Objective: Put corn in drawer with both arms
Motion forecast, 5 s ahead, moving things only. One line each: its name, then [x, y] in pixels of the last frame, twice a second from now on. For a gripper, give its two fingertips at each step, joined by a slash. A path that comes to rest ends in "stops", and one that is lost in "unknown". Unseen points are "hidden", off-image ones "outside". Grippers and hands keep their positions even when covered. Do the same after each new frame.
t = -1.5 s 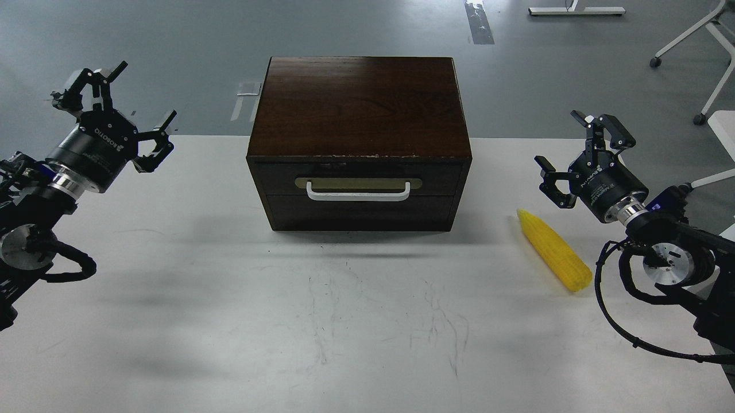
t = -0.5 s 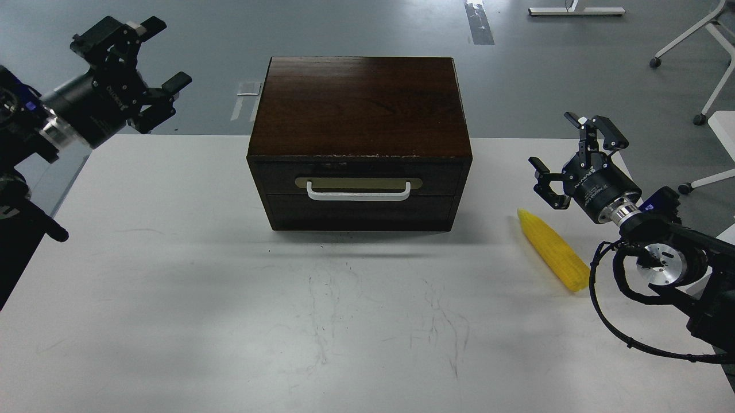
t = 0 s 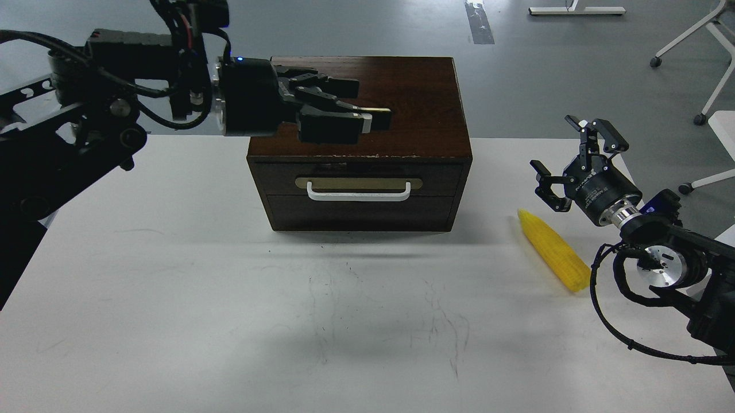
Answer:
dark wooden drawer with white handle: [359, 176] [359, 176] [359, 176] [359, 176] [359, 176] [359, 176] [360, 180] [361, 193] [358, 202] stops
robot's left gripper: [390, 117]/[363, 90] [393, 221]/[385, 167] [377, 239]/[373, 186] [370, 239]/[364, 188] [362, 237]/[354, 188] [358, 240]/[350, 192] [360, 259]/[355, 210] [373, 288]/[373, 236] [365, 302]/[367, 248] [364, 313]/[367, 258] [366, 307]/[369, 253]
robot's right gripper: [569, 119]/[536, 159] [569, 119]/[536, 159] [569, 119]/[536, 160] [570, 124]/[537, 164] [569, 128]/[536, 168] [569, 131]/[536, 171] [569, 134]/[536, 174] [567, 140]/[535, 179] stops

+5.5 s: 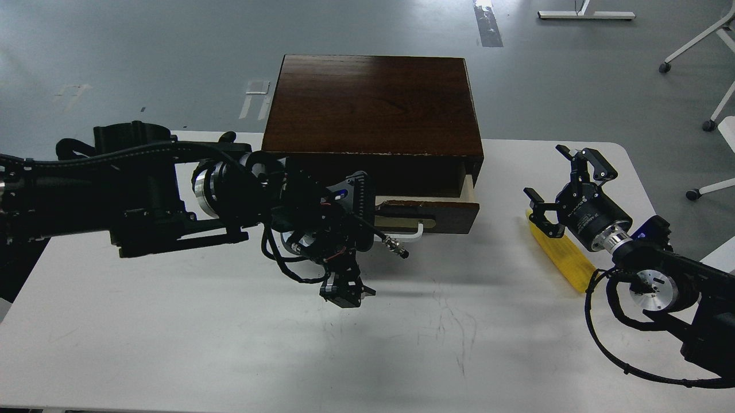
yellow corn cob: [563, 252] [561, 253] [552, 254] [550, 254] [550, 254] [550, 254] [550, 254] [550, 254] [549, 249] [493, 210] [409, 152]
robot's left gripper: [375, 302]/[380, 248] [384, 299]/[390, 244] [391, 302]/[399, 246] [464, 232]/[444, 180] outside/[291, 26] [150, 26]/[187, 81] [149, 40]/[188, 92] [146, 26]/[188, 80] stops
robot's right gripper: [560, 148]/[529, 187] [560, 149]/[529, 187] [560, 149]/[529, 188] [562, 151]/[531, 189] [574, 137]/[543, 177] [565, 143]/[577, 174] [573, 233]/[608, 223] [550, 257]/[579, 241] [558, 269]/[560, 267] [559, 168]/[559, 168] [446, 113]/[446, 112]

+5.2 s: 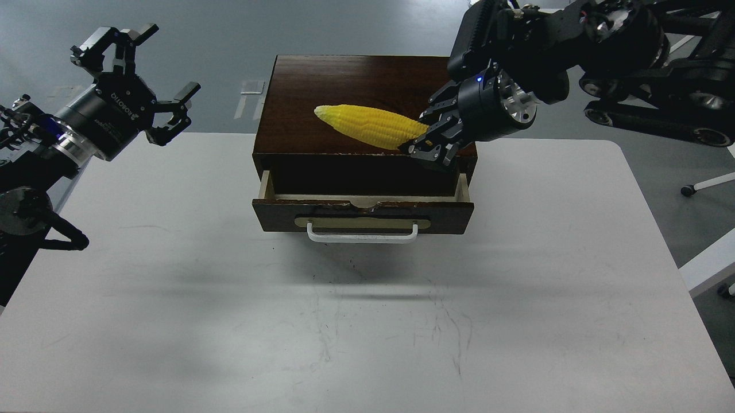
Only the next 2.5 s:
yellow corn cob: [372, 126] [347, 156] [367, 179] [379, 190] stops
robot's left gripper: [146, 22]/[189, 76] [144, 24]/[186, 77] [140, 23]/[183, 77] [141, 23]/[184, 77] [144, 27]/[187, 80] [164, 48]/[205, 98]
robot's right gripper: [406, 147]/[406, 146] [385, 174]/[385, 173] [399, 193]/[404, 160] [396, 194]/[401, 155] [382, 80]/[418, 59] [492, 24]/[485, 73]

